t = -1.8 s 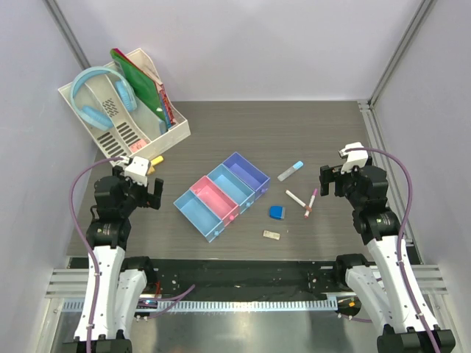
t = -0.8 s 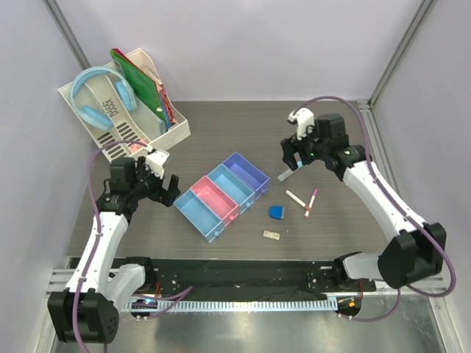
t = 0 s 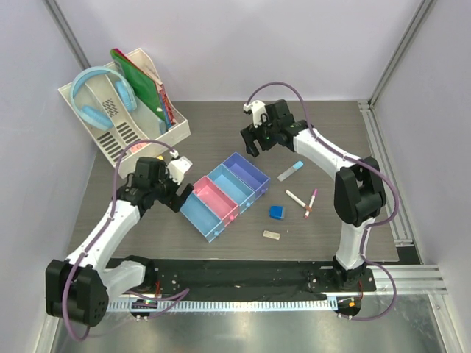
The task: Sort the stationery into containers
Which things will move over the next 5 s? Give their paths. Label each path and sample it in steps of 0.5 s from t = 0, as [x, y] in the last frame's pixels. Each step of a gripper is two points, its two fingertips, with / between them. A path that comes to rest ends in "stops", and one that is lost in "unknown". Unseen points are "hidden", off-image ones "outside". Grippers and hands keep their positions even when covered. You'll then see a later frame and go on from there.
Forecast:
four-compartment pastel tray: [222, 196] [222, 196] [227, 182] [232, 168] [238, 155] stops
robot's left gripper: [166, 184]/[185, 200] [168, 189]/[186, 205] [175, 172]/[192, 187] [187, 137]/[203, 153] [193, 126]/[208, 142] [194, 122]/[210, 137] [188, 116]/[207, 132] [173, 170]/[190, 188] [166, 188]/[184, 207] [160, 196]/[178, 214] [158, 197]/[176, 215]
robot's right gripper: [247, 152]/[262, 140] [242, 165]/[256, 153] [249, 166]/[263, 154] [263, 152]/[279, 141] [270, 140]/[287, 131] [271, 138]/[287, 129] [274, 120]/[293, 110] [278, 185]/[292, 169] [283, 208]/[293, 190] [280, 209]/[289, 190] [273, 213]/[284, 199]

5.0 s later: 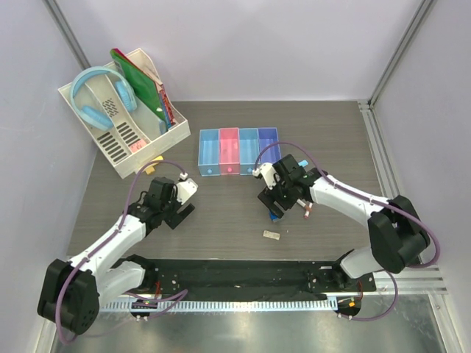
robot's left gripper: [158, 197]/[176, 215] [158, 197]/[176, 216] [158, 198]/[175, 217] [158, 199]/[175, 217] [158, 198]/[175, 217] [158, 198]/[175, 217] [156, 197]/[173, 216] [141, 199]/[161, 215] [137, 204]/[158, 219] stops
robot's right gripper: [273, 213]/[284, 199] [270, 215]/[282, 205] [270, 216]/[277, 209] [272, 221]/[280, 211] [272, 226]/[282, 215] [270, 219]/[276, 211] [246, 180]/[253, 170] [227, 142]/[236, 133] [223, 140]/[231, 132] [222, 142]/[231, 134] [223, 144]/[232, 137]

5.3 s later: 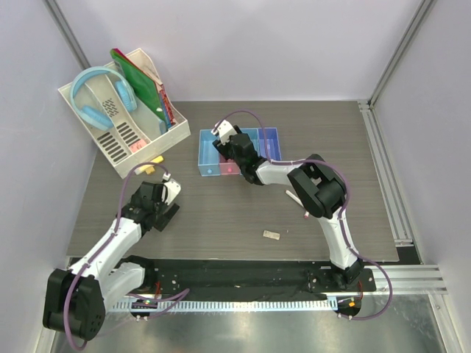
yellow highlighter: [150, 165] [150, 165] hidden hidden hidden hidden [157, 177] stops
small tan eraser: [150, 170] [150, 170] hidden hidden hidden hidden [158, 184] stops
robot's left gripper: [137, 204]/[158, 219] [135, 200]/[157, 214] [134, 180]/[155, 194] [141, 168]/[157, 183] [147, 166]/[159, 180] [151, 167]/[158, 177] [153, 175]/[159, 183] [153, 181]/[160, 192] [148, 182]/[156, 193] [145, 181]/[150, 188] [149, 182]/[149, 183]
robot's right gripper: [223, 144]/[234, 136] [226, 144]/[239, 134] [255, 124]/[272, 108] [289, 151]/[306, 135] [292, 183]/[304, 164] [291, 191]/[301, 172] [290, 192]/[300, 173] [289, 194]/[299, 174] [289, 194]/[299, 175] [289, 194]/[300, 175] [292, 203]/[303, 184]

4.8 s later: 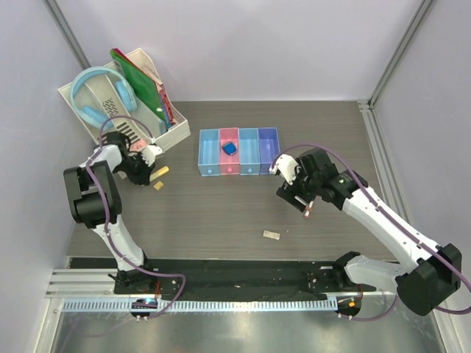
yellow highlighter: [156, 176] [161, 176] [176, 154] [197, 138] [207, 134] [211, 140] [211, 148] [207, 154] stops
blue-capped clear highlighter: hidden [294, 168] hidden [294, 168] [294, 168] [294, 168] [294, 168] [294, 167] [295, 167] [300, 151] [270, 127]
robot's left gripper: [148, 181]/[149, 183] [151, 184]/[152, 186] [165, 161]/[167, 163] [194, 143]/[196, 144] [202, 143]/[205, 144] [209, 150]/[212, 150] [207, 155]/[213, 155] [208, 152]/[217, 154] [195, 143]/[204, 147] [165, 170]/[175, 175] [152, 174]/[163, 182]
robot's right gripper: [291, 201]/[302, 182] [296, 195]/[310, 179] [293, 193]/[307, 178] [298, 175]/[317, 167] [291, 156]/[311, 155] [290, 163]/[308, 166] [291, 162]/[305, 165] [293, 160]/[300, 162] [292, 158]/[296, 159] [300, 145]/[305, 146] [273, 109]/[279, 109]

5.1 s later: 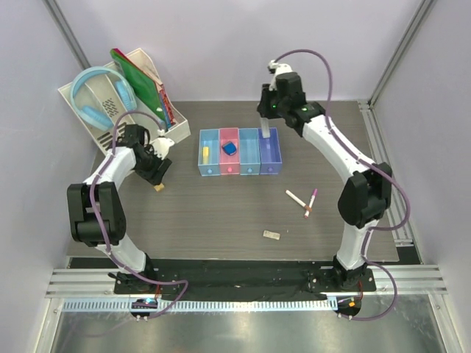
blue-capped clear highlighter: [264, 123] [231, 136] [210, 144] [209, 149] stops
small tan eraser: [159, 187] [159, 187] hidden [163, 188] [164, 184] [167, 177] [208, 152] [246, 138] [250, 149] [250, 150] hidden
robot's left gripper: [150, 175]/[161, 183] [155, 182]/[164, 191] [157, 187]/[164, 195] [160, 190]/[163, 193] [161, 191]/[162, 192] [164, 181]/[165, 182] [207, 152]/[207, 153] [247, 145]/[248, 146] [248, 154]/[249, 154] [247, 155]/[249, 156] [242, 152]/[252, 157]
robot's right gripper: [260, 109]/[266, 109] [224, 126]/[229, 124] [200, 134]/[205, 132] [200, 142]/[205, 140] [199, 141]/[209, 137] [211, 145]/[226, 135] [258, 195]/[266, 178] [274, 224]/[278, 207] [273, 243]/[274, 226] [271, 229]/[272, 228] [268, 213]/[269, 211]

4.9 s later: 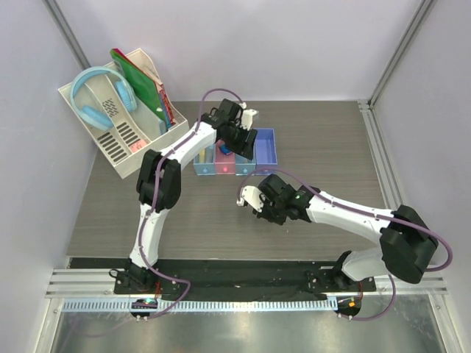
robot's left gripper: [243, 153]/[252, 158] [228, 130]/[241, 137] [187, 175]/[201, 190] [182, 184]/[194, 202] [183, 184]/[196, 202] [214, 182]/[220, 204] [269, 178]/[262, 200] [286, 191]/[273, 210] [297, 193]/[283, 210] [299, 196]/[285, 210] [298, 202]/[283, 212]
robot's right gripper: [270, 218]/[270, 216] [263, 171]/[264, 168] [241, 142]/[243, 140] [244, 140]/[246, 138] [242, 146]/[251, 136] [272, 124]/[286, 115] [333, 162]/[350, 156] [348, 170]/[367, 166] [363, 179]/[383, 177] [362, 183]/[382, 182] [361, 186]/[381, 185]

